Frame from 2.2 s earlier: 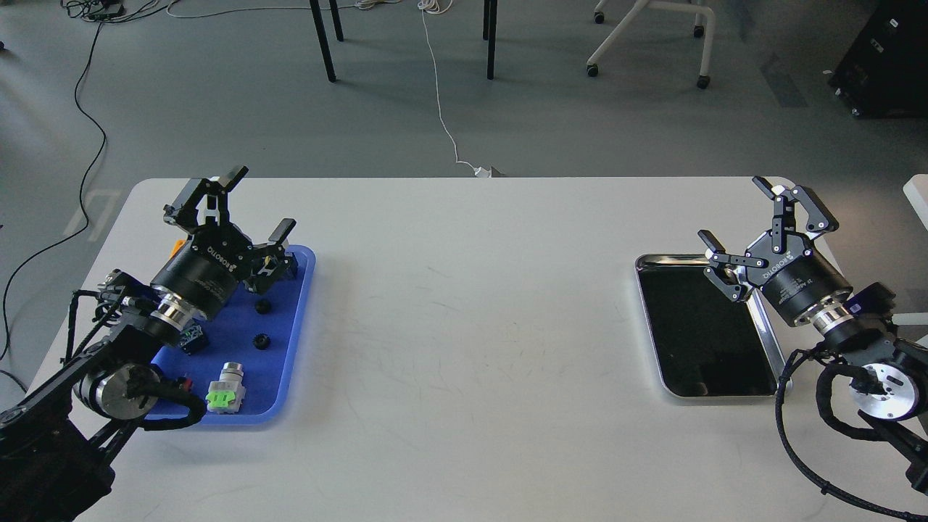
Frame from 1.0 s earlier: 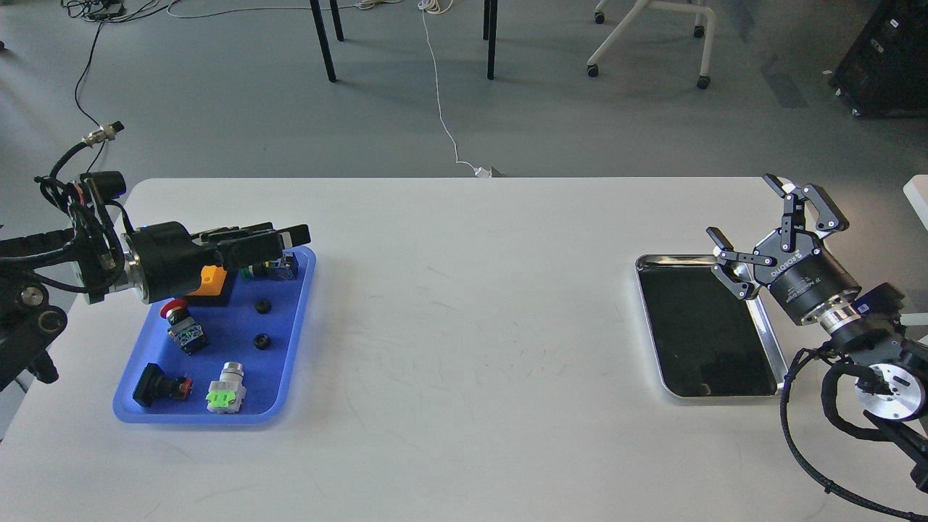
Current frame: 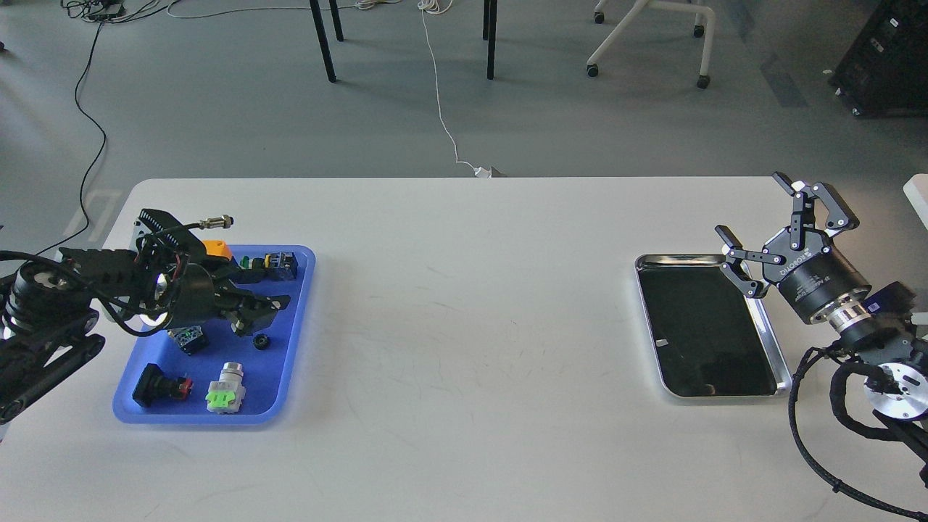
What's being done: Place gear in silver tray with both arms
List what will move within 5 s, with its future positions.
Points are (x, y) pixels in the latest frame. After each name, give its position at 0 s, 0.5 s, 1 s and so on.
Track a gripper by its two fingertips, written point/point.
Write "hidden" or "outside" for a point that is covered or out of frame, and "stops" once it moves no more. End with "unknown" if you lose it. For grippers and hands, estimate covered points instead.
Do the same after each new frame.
small black gear: (262, 306) (262, 306) (262, 306) (262, 306) (262, 306) (263, 307) (265, 310) (282, 288) (348, 259) (471, 277) (533, 313)
robot's left gripper: (290, 298)/(264, 275) (282, 300)/(259, 281) (277, 306)/(254, 287) (273, 312)/(250, 294) (277, 314)/(255, 296) (274, 312)/(263, 302) (271, 314)/(265, 309) (281, 290)/(275, 285) (345, 239)/(340, 231) (497, 287)/(494, 277) (543, 319)/(540, 309)
robot's right gripper: (778, 175)/(723, 223) (778, 174)/(723, 223) (779, 175)/(725, 223) (779, 175)/(725, 224) (779, 175)/(725, 224) (779, 175)/(725, 223) (779, 175)/(725, 223) (780, 174)/(725, 223) (783, 173)/(728, 222) (799, 167)/(743, 215) (822, 161)/(763, 211)

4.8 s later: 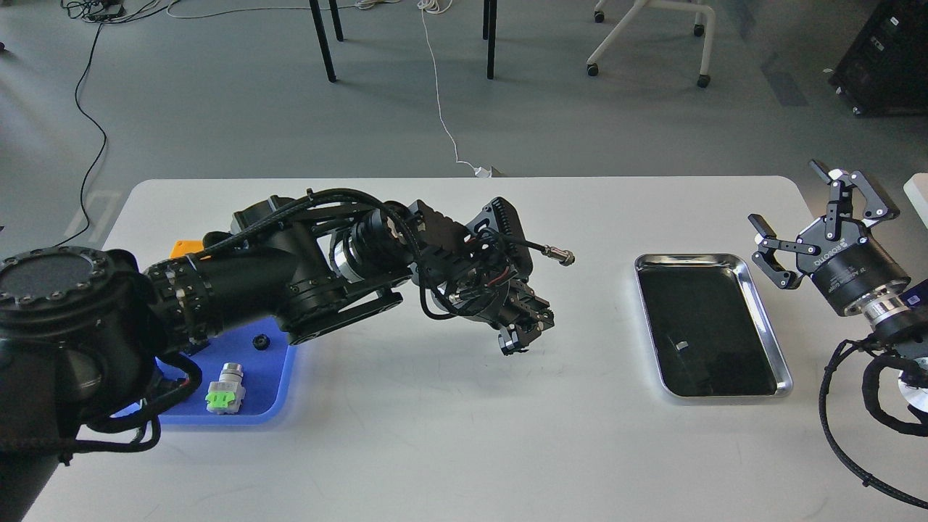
small black gear: (545, 318) (512, 306) (506, 329) (505, 338) (517, 347) (515, 360) (513, 362) (513, 362) (513, 362) (513, 362) hidden
robot's left gripper: (549, 318)/(546, 308) (519, 311)/(516, 301) (514, 333)/(510, 323) (510, 337)/(506, 325) (527, 354)/(523, 342) (518, 388)/(508, 346) (561, 369)/(545, 312) (571, 171)/(542, 195) (304, 129)/(332, 177) (221, 123)/(272, 169) (221, 118)/(273, 165)
robot's right gripper: (813, 162)/(755, 212) (823, 164)/(765, 214) (823, 165)/(765, 215) (822, 171)/(764, 220) (822, 173)/(764, 221) (822, 173)/(765, 221) (822, 172)/(765, 221) (766, 170)/(726, 225) (605, 222)/(626, 246) (534, 332)/(565, 302) (498, 378)/(521, 334)

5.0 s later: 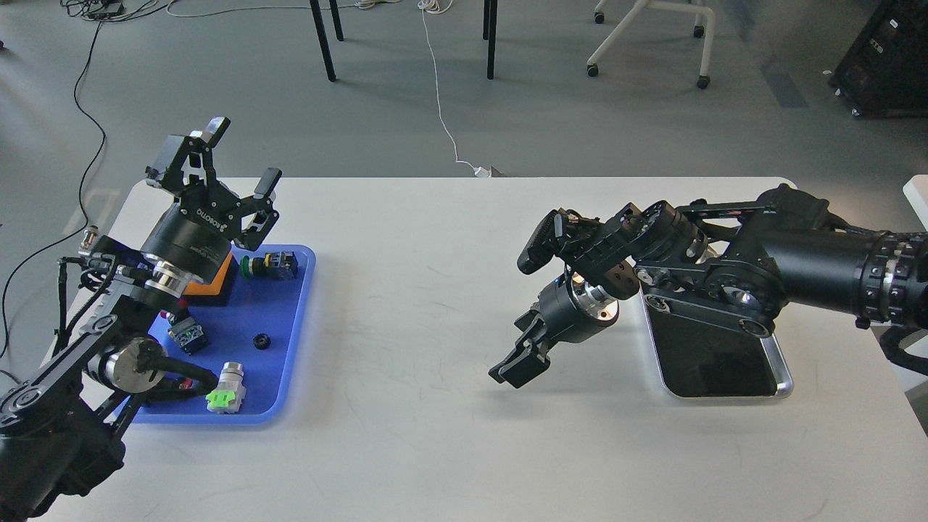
small black gear: hidden (513, 362) (513, 362) (513, 362) (519, 347) (526, 325) (647, 257) (731, 301) (707, 310) stops
robot's left gripper: (221, 118)/(273, 165) (216, 117)/(269, 163) (210, 116)/(264, 162) (209, 116)/(263, 162) (209, 116)/(263, 162) (210, 116)/(264, 162) (213, 112)/(268, 158) (217, 113)/(271, 159) (216, 113)/(270, 159) (217, 119)/(271, 165) (301, 149)/(331, 194)
robot's right gripper: (498, 378)/(521, 335) (508, 379)/(525, 345) (510, 380)/(523, 354) (510, 381)/(520, 359) (511, 374)/(516, 364) (520, 345)/(524, 336) (642, 258)/(648, 251) (727, 309)/(736, 302) (705, 315)/(717, 305) (688, 304)/(728, 275) (675, 156)/(685, 201)

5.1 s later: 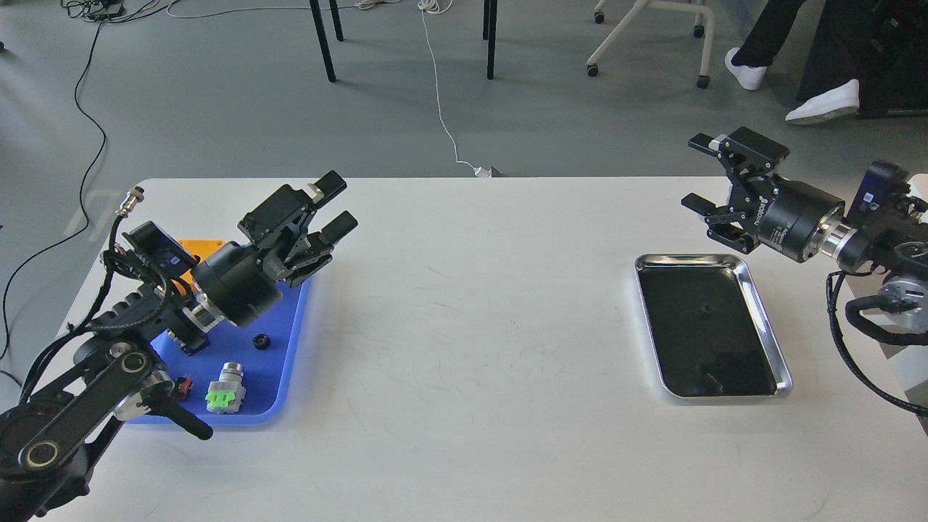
robot's left gripper: (341, 178)/(353, 215) (338, 317)/(306, 280) (288, 335)/(270, 310) (281, 338)/(263, 316) (274, 342)/(256, 320) stops
robot's right gripper: (697, 139)/(686, 194) (717, 156)/(684, 211) stops

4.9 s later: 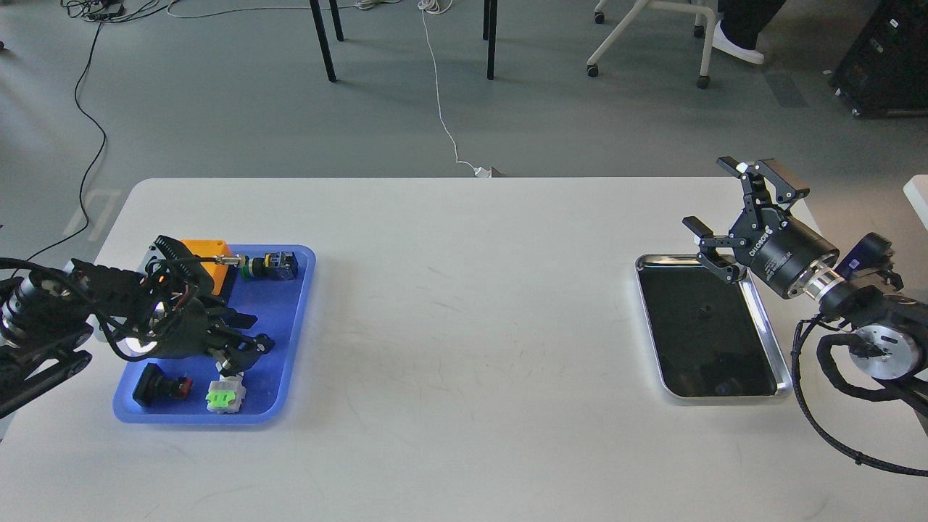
small black gear: (261, 341) (264, 344) (266, 345) (274, 334) (329, 285) (472, 305) (561, 361) (527, 355) (525, 375) stops
robot's left gripper: (274, 344)/(256, 322) (282, 356)/(266, 336) (279, 350)/(273, 343) (275, 345)/(270, 339) (325, 279)/(320, 272) (511, 314)/(508, 304) (574, 371)/(571, 361) (538, 361)/(534, 351) (539, 389)/(526, 355) (587, 365)/(561, 310) (415, 165)/(407, 200)
robot's right gripper: (723, 160)/(689, 215) (727, 165)/(694, 220) (727, 165)/(694, 220) (727, 166)/(694, 220) (728, 164)/(694, 219) (744, 162)/(710, 217) (766, 170)/(732, 225) (766, 178)/(732, 232) (765, 179)/(732, 233) (766, 180)/(732, 234) (730, 190)/(703, 245)

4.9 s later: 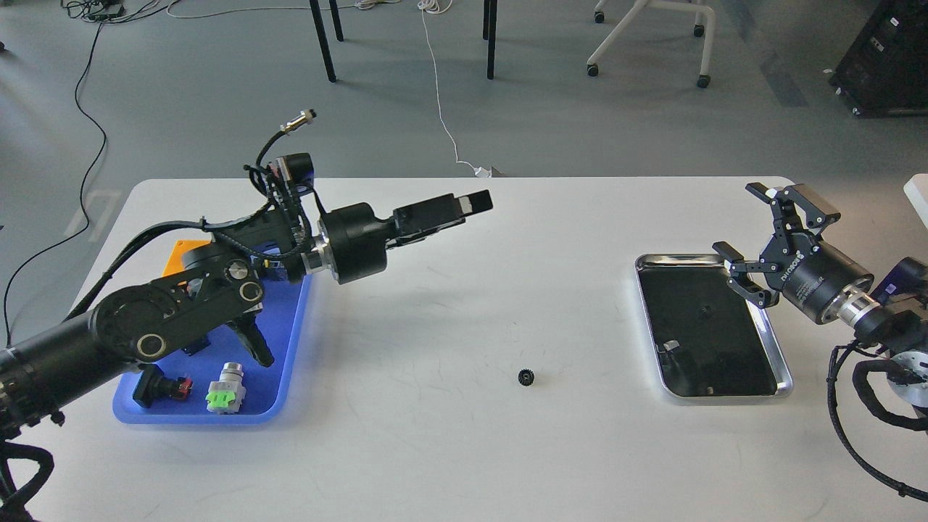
small black gear: (526, 377) (526, 377) (526, 377) (526, 377) (526, 377) (526, 377) (526, 377) (526, 377) (526, 377) (529, 373) (555, 306)
robot's left gripper: (451, 177)/(436, 205) (224, 145)/(262, 193) (205, 140)/(253, 188) (197, 142)/(247, 189) stops
robot's right gripper: (742, 187)/(712, 242) (616, 263)/(639, 293) (548, 373)/(579, 340) (511, 405)/(526, 352) (518, 401)/(527, 351) (517, 397)/(523, 363) (525, 396)/(530, 362) (524, 395)/(530, 365) (526, 395)/(531, 367) (527, 387)/(529, 377) (555, 315)/(559, 305)

